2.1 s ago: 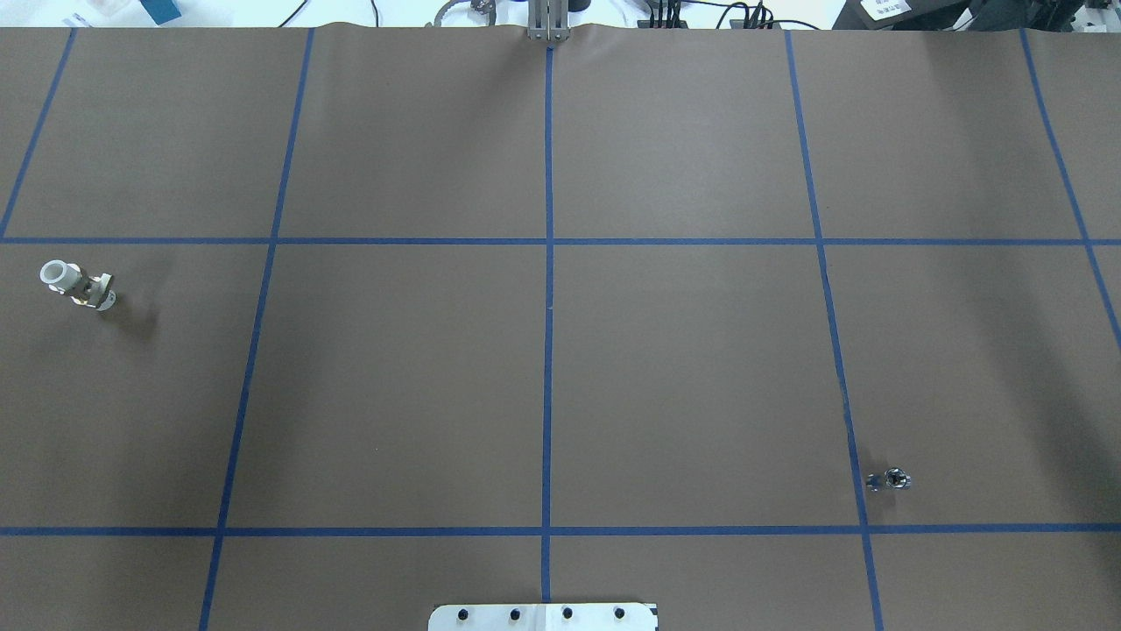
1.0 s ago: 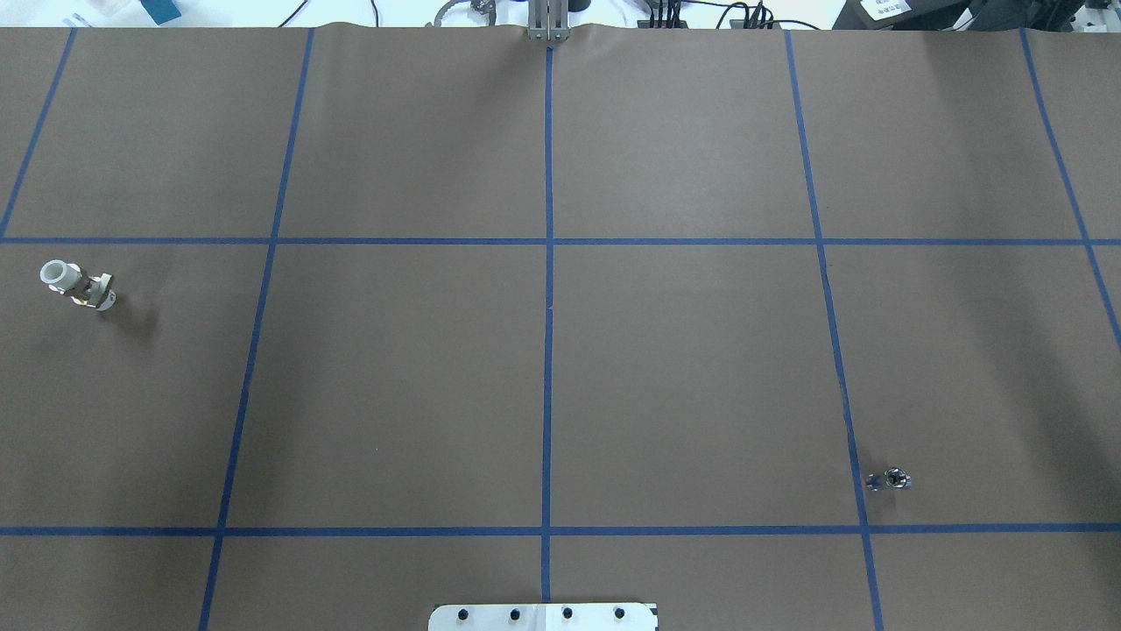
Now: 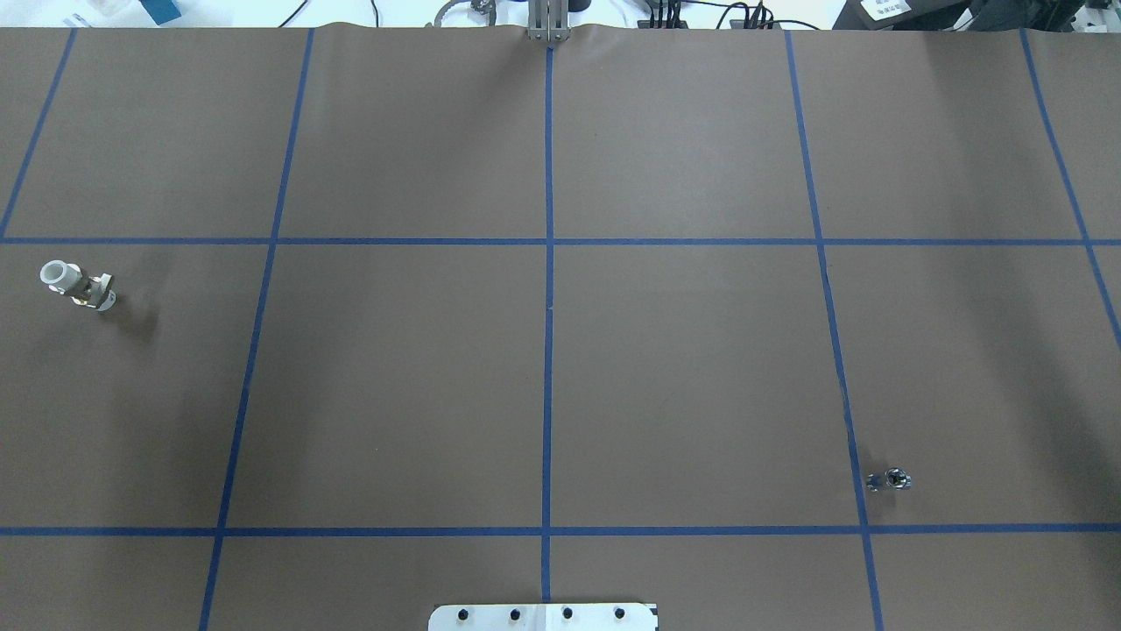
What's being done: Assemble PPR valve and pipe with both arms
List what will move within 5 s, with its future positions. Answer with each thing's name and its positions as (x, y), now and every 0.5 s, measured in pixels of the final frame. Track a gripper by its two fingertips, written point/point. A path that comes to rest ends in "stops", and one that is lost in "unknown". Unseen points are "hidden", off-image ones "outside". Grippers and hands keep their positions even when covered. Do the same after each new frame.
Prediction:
white PPR valve: (81, 286) (81, 286) (81, 286) (81, 286) (80, 286) (78, 286) (86, 283) (148, 267) (210, 250) (367, 257) (491, 258)
robot's left gripper: outside outside/(39, 277) (7, 269)/(69, 280) (19, 268)/(81, 279) (20, 265)/(78, 277) (30, 265)/(79, 275) (43, 270)/(73, 276) (59, 265)/(83, 269) (131, 226)/(158, 226) (342, 252)/(370, 248) (492, 246)/(519, 241)

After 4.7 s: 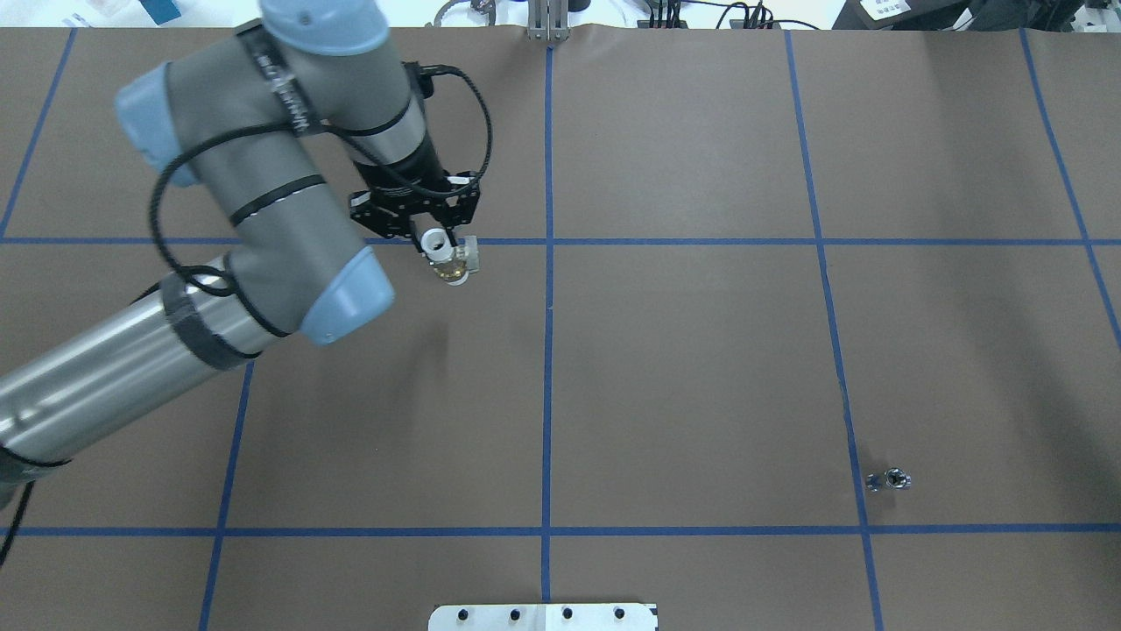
white PPR valve: (448, 256) (530, 261) (545, 271) (546, 277) (554, 280) stops
robot's left gripper: (426, 248)/(454, 243) (516, 252)/(542, 248) (526, 268)/(552, 264) (527, 271)/(553, 267) (535, 274)/(560, 268) (537, 276)/(562, 271) (537, 278)/(562, 273) (535, 279)/(560, 274) (531, 280)/(560, 274) (526, 275)/(573, 266) (459, 278)/(512, 267)
robot's right gripper: outside outside outside outside outside outside outside outside outside outside (1048, 267)/(1113, 269)

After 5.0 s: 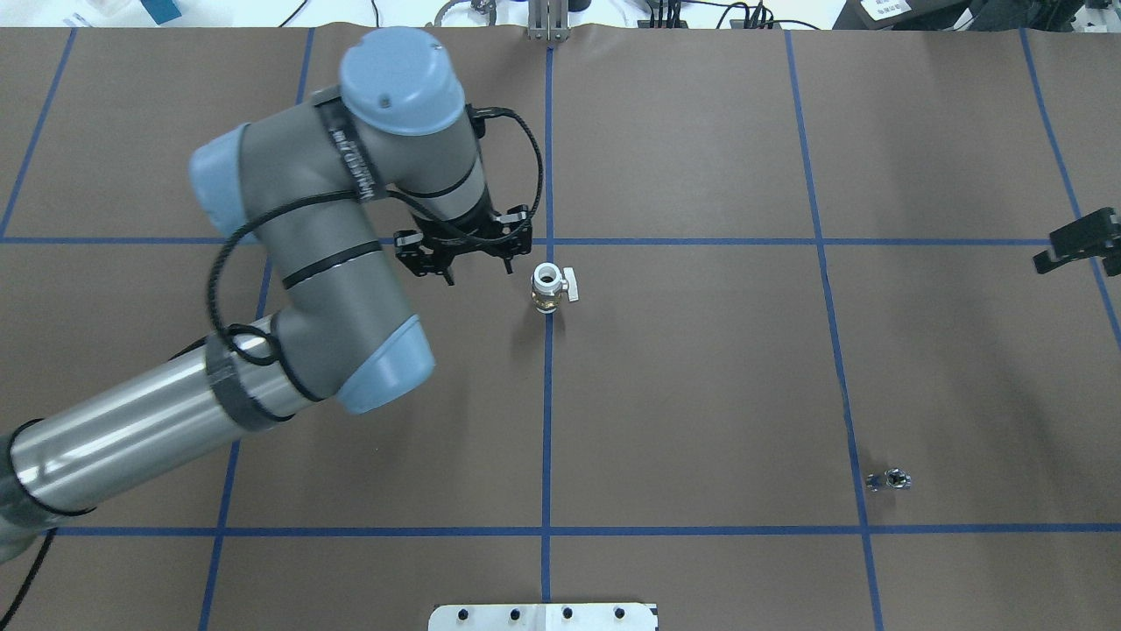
small chrome pipe fitting: (890, 478) (890, 478) (890, 478) (890, 478) (890, 478) (890, 478) (890, 478) (890, 478) (889, 478) (886, 476) (873, 457)
robot's left gripper: (455, 278)/(508, 268) (331, 293)/(388, 288) (312, 293)/(370, 287) (311, 292)/(370, 287) (310, 291)/(369, 286) (308, 289)/(367, 284) (307, 288)/(365, 283) (307, 288)/(365, 282) (307, 288)/(365, 283) (306, 285)/(364, 279) (292, 269)/(353, 264)
robot's right gripper: (1042, 268)/(1106, 270) (884, 329)/(946, 343) (862, 396)/(929, 411) (866, 438)/(939, 456) (859, 456)/(928, 477) (851, 458)/(915, 478) (856, 462)/(913, 480) (861, 466)/(912, 482) (871, 472)/(901, 481) (875, 475)/(897, 482) (863, 449)/(884, 457)

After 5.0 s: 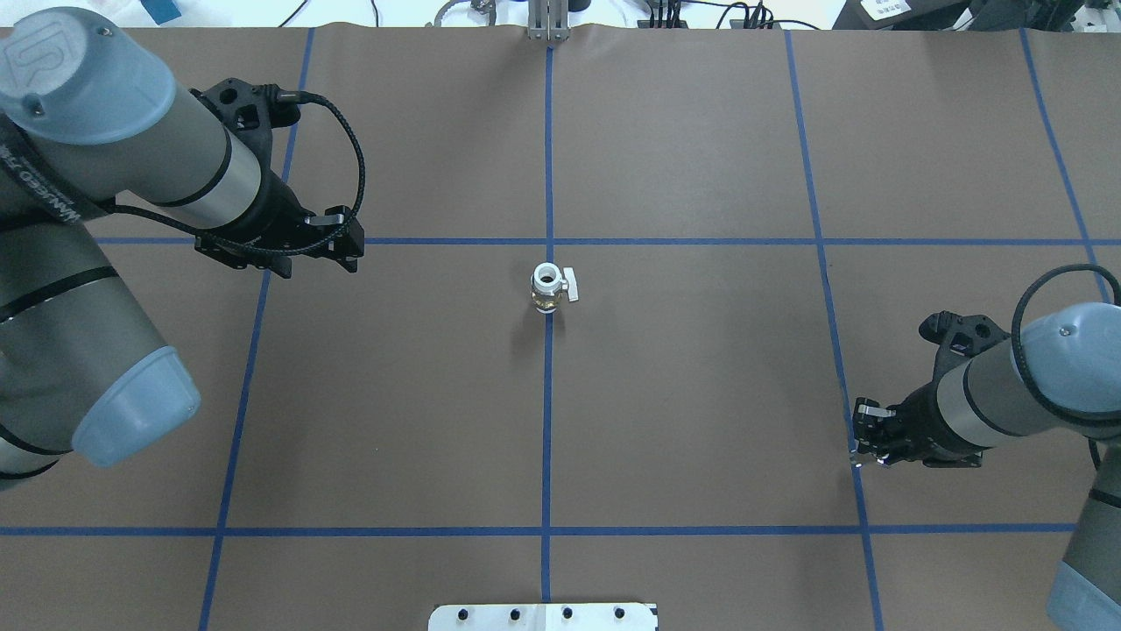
small chrome pipe fitting: (872, 456) (777, 384) (661, 323) (605, 293) (550, 263) (543, 260) (549, 264) stops
robot's left gripper: (290, 268)/(352, 264) (225, 242)/(304, 243) (78, 222)/(157, 236) (28, 226)/(106, 244) stops
robot's right gripper: (861, 447)/(883, 455) (767, 372)/(788, 380) (649, 311)/(670, 321) (553, 267)/(574, 276) (526, 251)/(547, 260) (533, 250)/(553, 259) (539, 252)/(558, 261) stops

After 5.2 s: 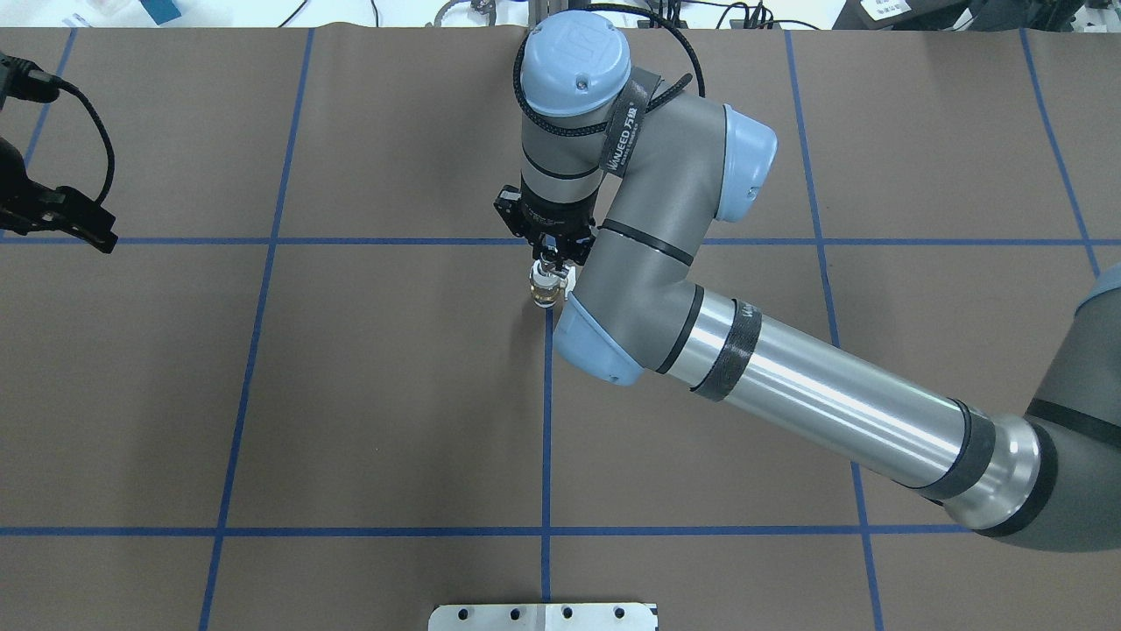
robot's left gripper: (32, 227)/(109, 245) (31, 227)/(109, 245) (31, 228)/(108, 246) (31, 228)/(108, 246) (31, 228)/(109, 246) (27, 224)/(105, 242) outside/(55, 222) outside outside outside outside
robot's right gripper: (542, 256)/(561, 265) (544, 257)/(563, 266) (543, 257)/(562, 265) (538, 254)/(557, 263) (523, 244)/(571, 266) (524, 236)/(588, 266) (665, 244)/(734, 270) (896, 245)/(969, 253) (1089, 260)/outside outside outside

